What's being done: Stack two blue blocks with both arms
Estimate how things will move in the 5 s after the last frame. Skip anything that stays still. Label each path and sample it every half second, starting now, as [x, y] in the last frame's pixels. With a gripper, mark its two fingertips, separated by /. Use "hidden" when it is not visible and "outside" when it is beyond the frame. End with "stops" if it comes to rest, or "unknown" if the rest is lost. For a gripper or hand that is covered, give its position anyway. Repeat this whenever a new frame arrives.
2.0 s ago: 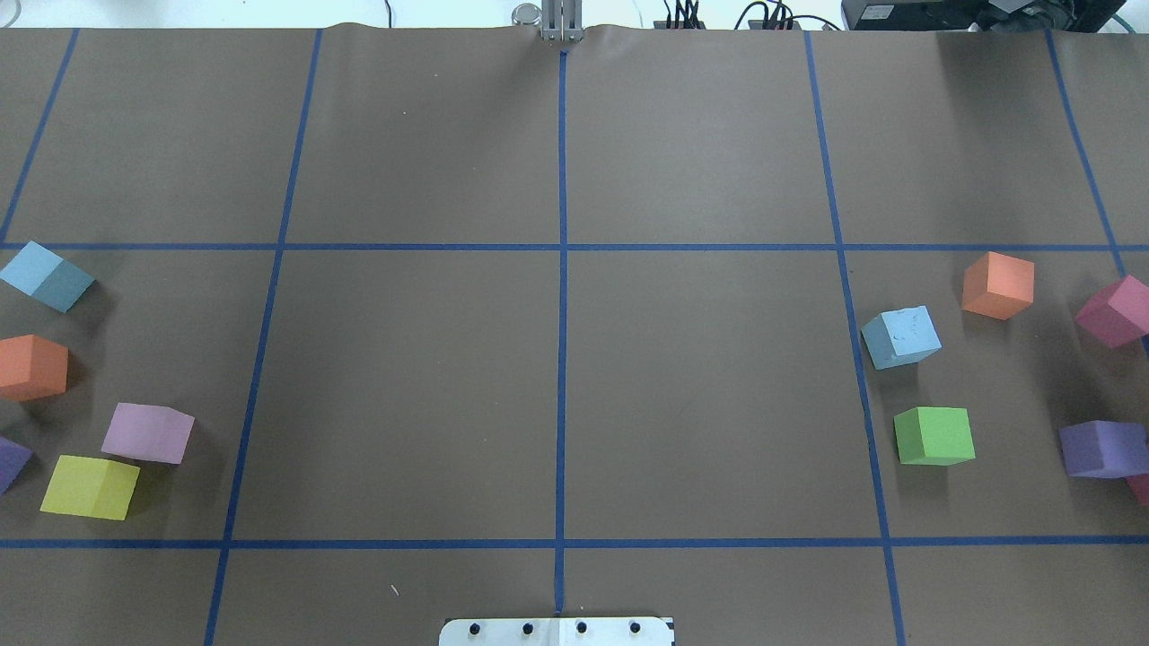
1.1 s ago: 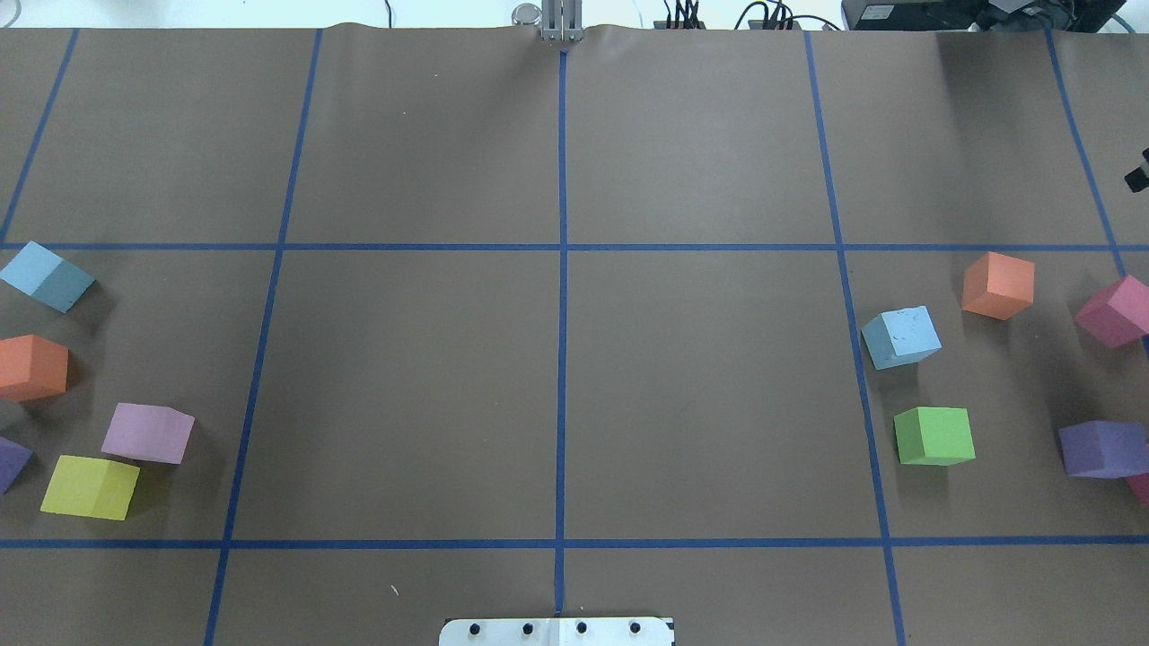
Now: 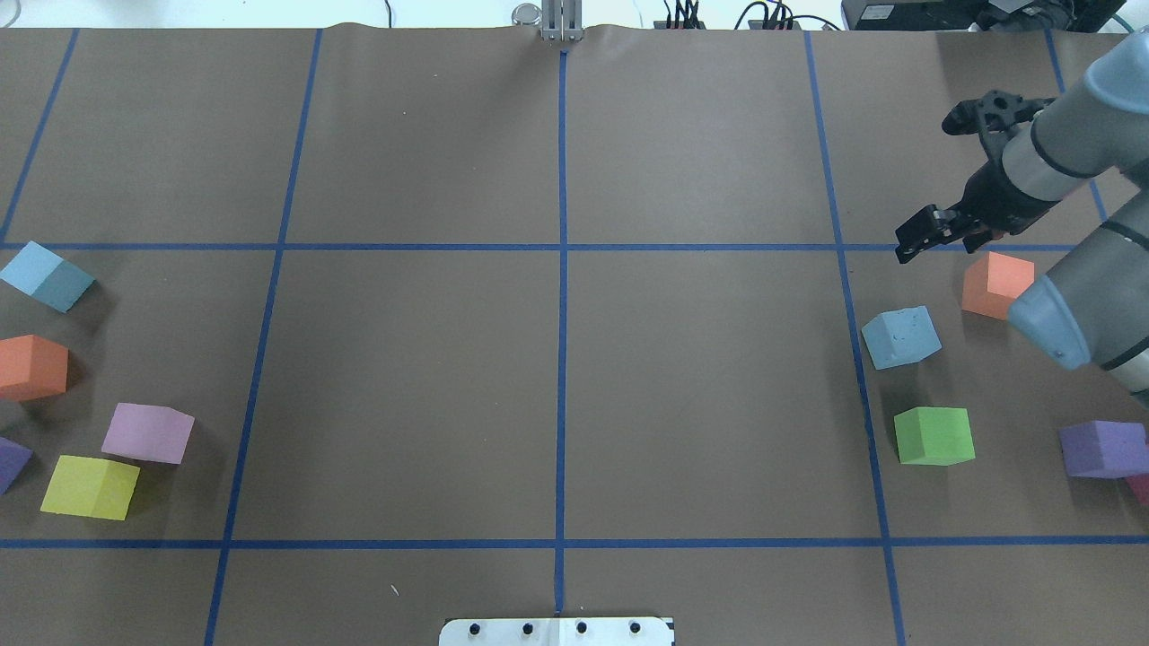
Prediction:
light blue block: [901, 337] [901, 337] [901, 337] [901, 337] [904, 337] [907, 337] [902, 332] [872, 309] [797, 266] [689, 296] [603, 317]
robot's left gripper: outside outside outside outside outside outside outside outside outside outside outside/[45, 215]
robot's right gripper: [890, 265]/[952, 255] [897, 307]/[960, 296] [889, 330]/[951, 319] [883, 341]/[946, 329] [874, 341]/[936, 329] [869, 341]/[926, 329] [871, 341]/[914, 331] [841, 308]/[882, 301] [764, 264]/[810, 263] [659, 292]/[706, 295] [573, 311]/[619, 317]

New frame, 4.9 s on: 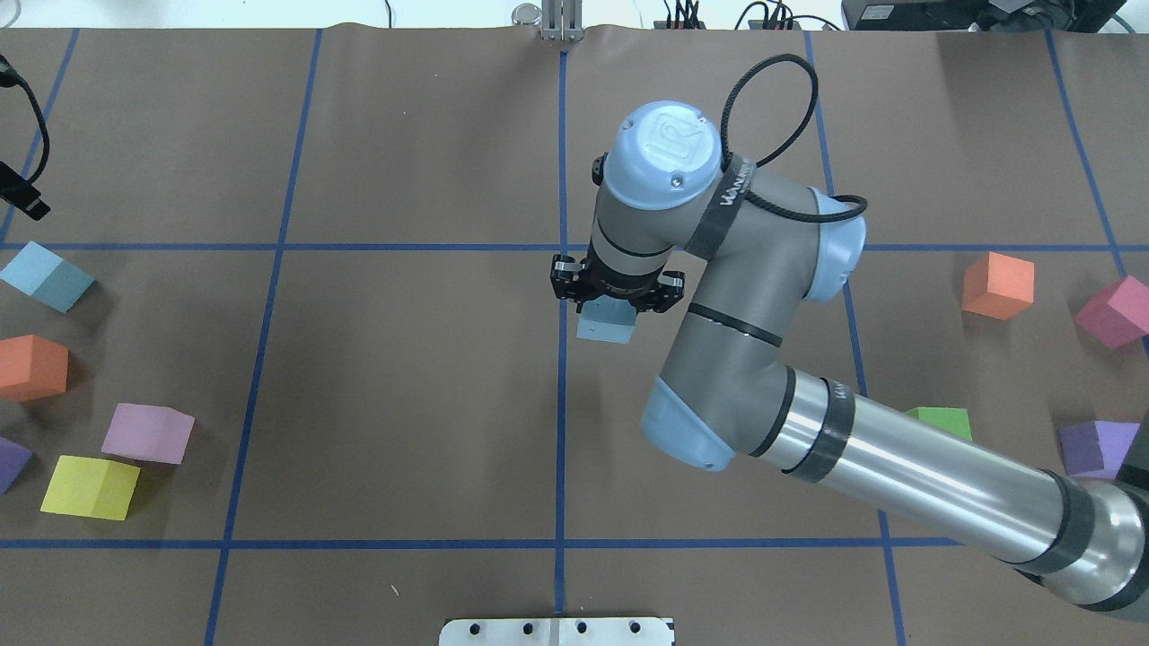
light blue block: [609, 314] [574, 333] [567, 339] [564, 344] [563, 347] stops
light blue block: [47, 276] [47, 276] [47, 276] [47, 276] [47, 276] [47, 276] [47, 276] [47, 276] [48, 277] [58, 274] [72, 267]
robot's left gripper: outside/[39, 212] [9, 199]/[55, 231] [8, 222]/[53, 253] [13, 237]/[58, 264] [23, 245]/[68, 267] [18, 253]/[63, 276] [26, 261]/[70, 284] [27, 262]/[71, 286] [31, 265]/[72, 287] [40, 268]/[71, 285] [56, 259]/[82, 273]
robot's right gripper: [583, 307]/[629, 313] [552, 328]/[597, 333] [545, 336]/[589, 341] [544, 340]/[587, 344] [543, 344]/[586, 348] [544, 351]/[586, 354] [543, 353]/[584, 356] [533, 351]/[587, 355] [527, 328]/[594, 336] [532, 310]/[600, 320] [556, 306]/[625, 315]

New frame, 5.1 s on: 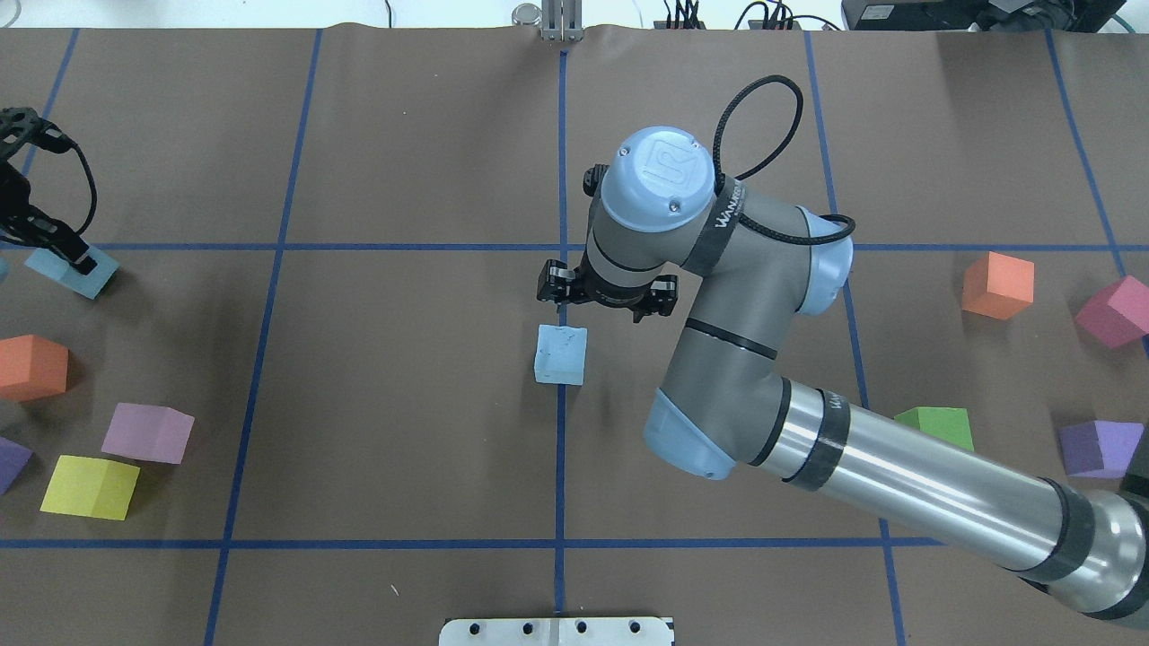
light blue block: [74, 266] [181, 250] [289, 237] [413, 285] [506, 311] [540, 313] [550, 322] [551, 344] [562, 345] stops
robot's left gripper: [63, 253]/[90, 266] [125, 203]/[158, 208] [279, 237]/[320, 233] [410, 291]/[453, 282] [487, 308]/[530, 296] [531, 305]/[575, 297] [527, 319]/[570, 316] [529, 341]/[572, 341] [540, 344]/[584, 345] stops
robot's right gripper: [566, 306]/[635, 314] [656, 284]/[725, 288] [826, 206]/[896, 206] [1057, 153]/[1129, 137] outside outside outside stops

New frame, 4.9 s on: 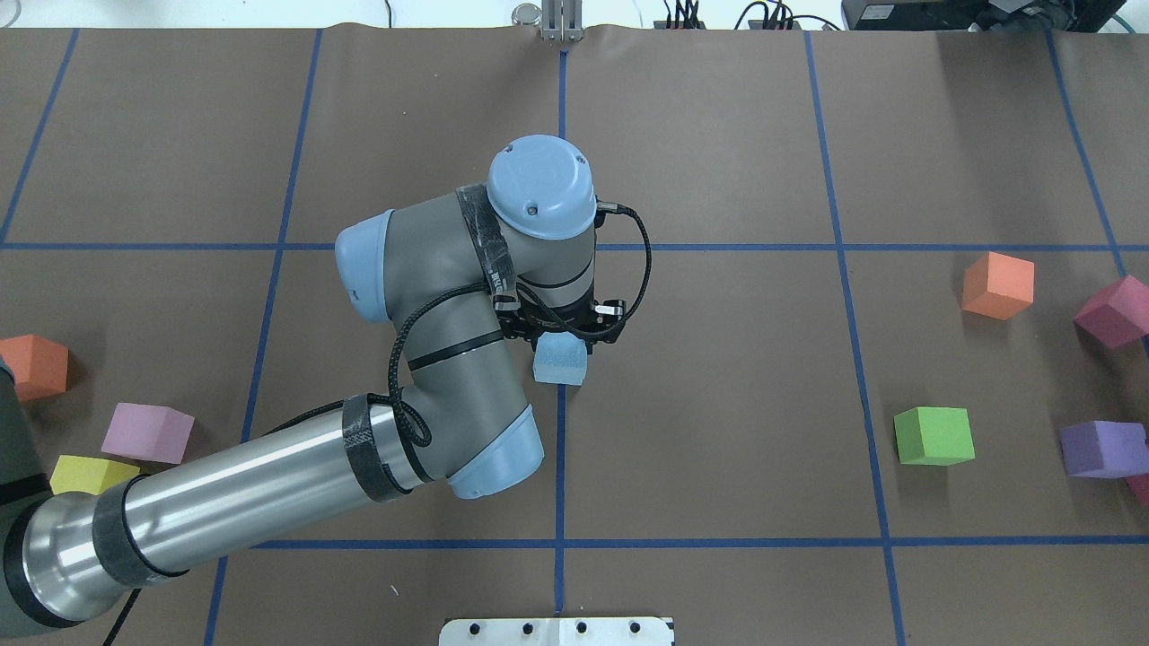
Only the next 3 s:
robot's left gripper: [540, 343]/[584, 346] [528, 338]/[594, 343] [473, 278]/[548, 284] [206, 157]/[282, 169] outside outside outside

